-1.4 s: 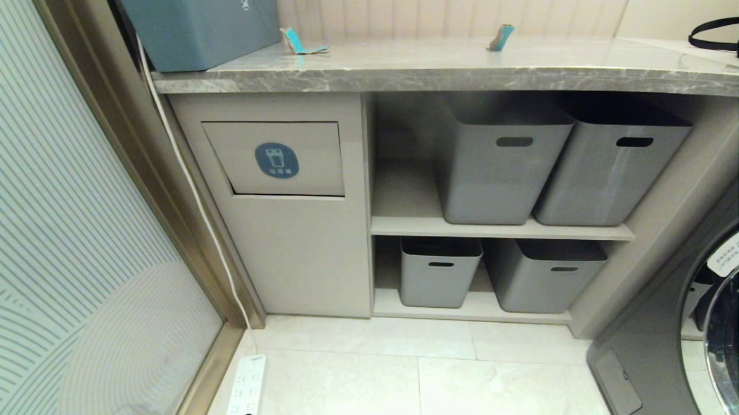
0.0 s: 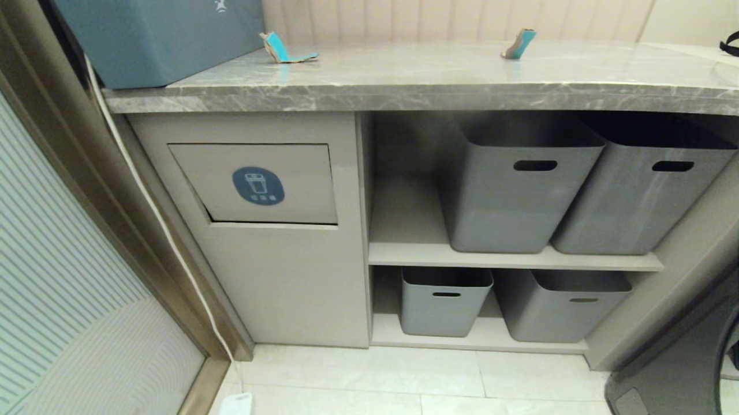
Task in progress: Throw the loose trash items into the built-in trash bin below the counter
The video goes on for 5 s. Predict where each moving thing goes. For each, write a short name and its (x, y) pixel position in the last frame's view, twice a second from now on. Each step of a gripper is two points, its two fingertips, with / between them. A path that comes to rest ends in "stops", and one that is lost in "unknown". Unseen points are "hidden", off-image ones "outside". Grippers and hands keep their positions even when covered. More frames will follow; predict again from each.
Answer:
blue and brown cardboard scrap: (520, 45) (541, 57) (563, 69) (574, 90) (550, 146) (531, 189) (514, 223) (503, 246) (501, 252) stops
trash bin flap with blue label: (261, 183) (242, 214) (224, 245) (213, 276) (230, 306) (243, 328) (256, 349) (265, 363) stops
robot's right gripper: outside outside outside outside outside outside outside outside outside outside (600, 259)/(624, 255)

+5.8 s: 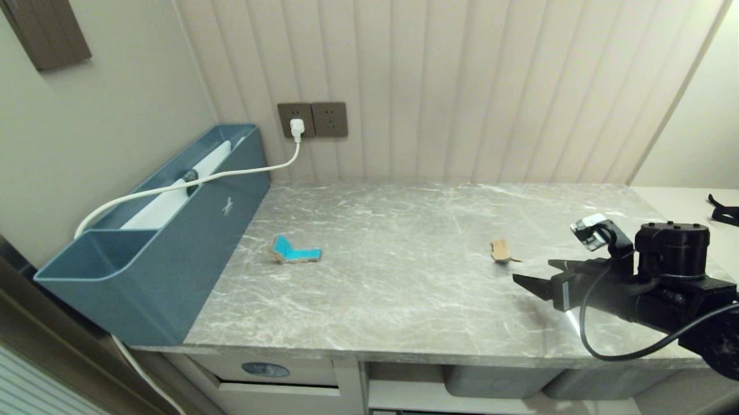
blue and brown cardboard scrap: (501, 251) (501, 251) (502, 251) (505, 250) (504, 242) (502, 235) (503, 239) (507, 253) (496, 247) (486, 221) (477, 187)
robot's left gripper: outside outside outside outside outside outside outside outside outside (175, 174)/(175, 172) (280, 187)/(280, 185)
robot's right gripper: (510, 276)/(545, 262) (492, 268)/(528, 252) (490, 268)/(519, 255) (500, 260)/(501, 259) (501, 251)/(502, 250) (482, 227)/(483, 226) (502, 259)/(503, 258) (496, 267)/(498, 265) (478, 250)/(479, 249) (471, 236)/(472, 236) (460, 197)/(461, 198)

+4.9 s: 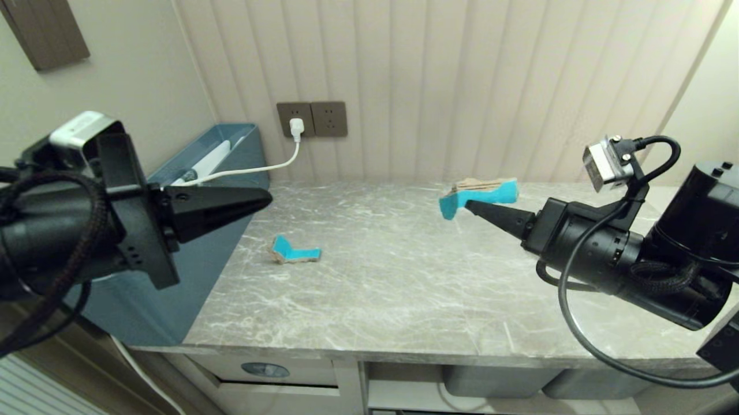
blue and brown cardboard scrap: (478, 196) (476, 164) (470, 135) (449, 127) (442, 114) (433, 115) (425, 121) (423, 123) (420, 124) (417, 121) (409, 133)
robot's left gripper: (268, 185)/(268, 183) (314, 195)/(315, 194) (328, 211)/(334, 181) (354, 189)/(356, 121) (374, 172)/(377, 79) (394, 155)/(394, 30) (399, 150)/(399, 6) (398, 148)/outside (397, 138)/(396, 19) (395, 84)/(395, 80) (395, 89)/(395, 85)
robot's right gripper: (463, 205)/(464, 205) (457, 163)/(458, 164) (457, 137)/(457, 140) (437, 118)/(436, 122) (434, 103)/(433, 108) (424, 110)/(423, 114) (417, 114)/(416, 119) (416, 118)/(415, 122) (416, 122)/(414, 126) (421, 116)/(419, 120) (428, 122)/(422, 143)

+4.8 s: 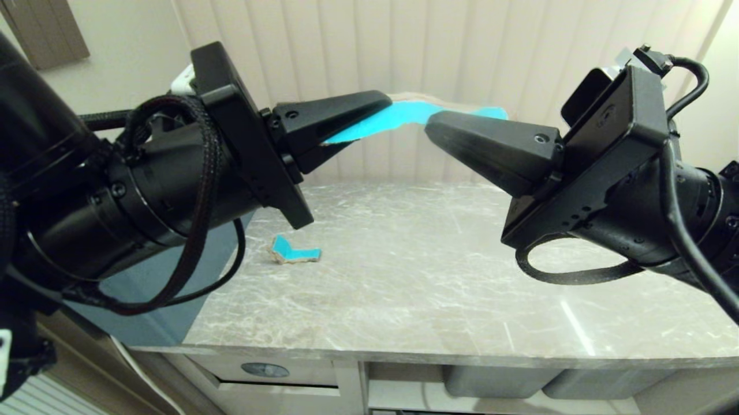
blue and brown cardboard scrap: (416, 119) (400, 153) (385, 182) (364, 189) (337, 186) (311, 205) (300, 204) (280, 204) (232, 210) (149, 249) (96, 373)
robot's left gripper: (396, 88)/(395, 84) (397, 120)/(397, 117) (377, 173)/(378, 171) (360, 158)/(361, 157) (326, 162)/(327, 161) (299, 175)/(300, 174) (289, 172)/(289, 170) (279, 177)/(280, 176) (239, 191)/(240, 190) (147, 209)/(148, 209) (53, 370)/(55, 370)
robot's right gripper: (423, 119)/(422, 124) (456, 92)/(432, 161) (584, 90)/(550, 157) (719, 249)/(733, 280) outside outside outside outside stops

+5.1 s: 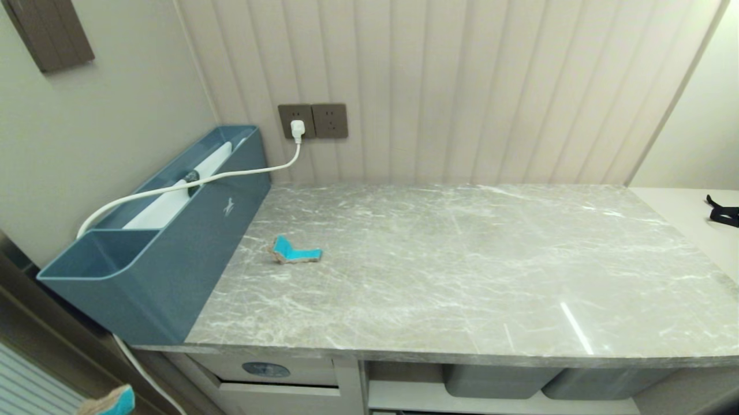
blue and brown cardboard scrap: (90, 413) hidden hidden hidden (92, 413) hidden hidden (102, 381) (154, 392) (165, 344) (208, 290)
trash bin flap with blue label: (268, 367) (268, 367) (268, 367) (264, 361) (254, 347) (242, 326) (227, 301) (211, 273) (203, 261) stops
robot's left gripper: outside outside outside outside outside outside outside (84, 362)/(86, 363) (136, 382)/(138, 383) (160, 327)/(162, 327) (203, 280)/(204, 280)

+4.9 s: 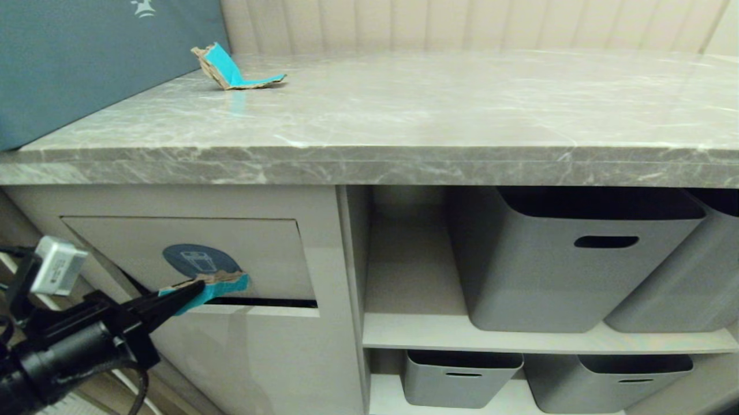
blue and brown cardboard scrap: (204, 289) (232, 293) (248, 292) (261, 302) (260, 300) (256, 301) stops
robot's left gripper: (198, 278)/(199, 279) (226, 282)/(227, 282) (242, 280)/(243, 281) (237, 270)/(254, 277) (230, 267)/(260, 280) (216, 278)/(253, 296) (182, 291)/(226, 313) (129, 341)/(186, 369) (99, 373)/(164, 391) (137, 348)/(194, 358) (161, 323)/(215, 330)

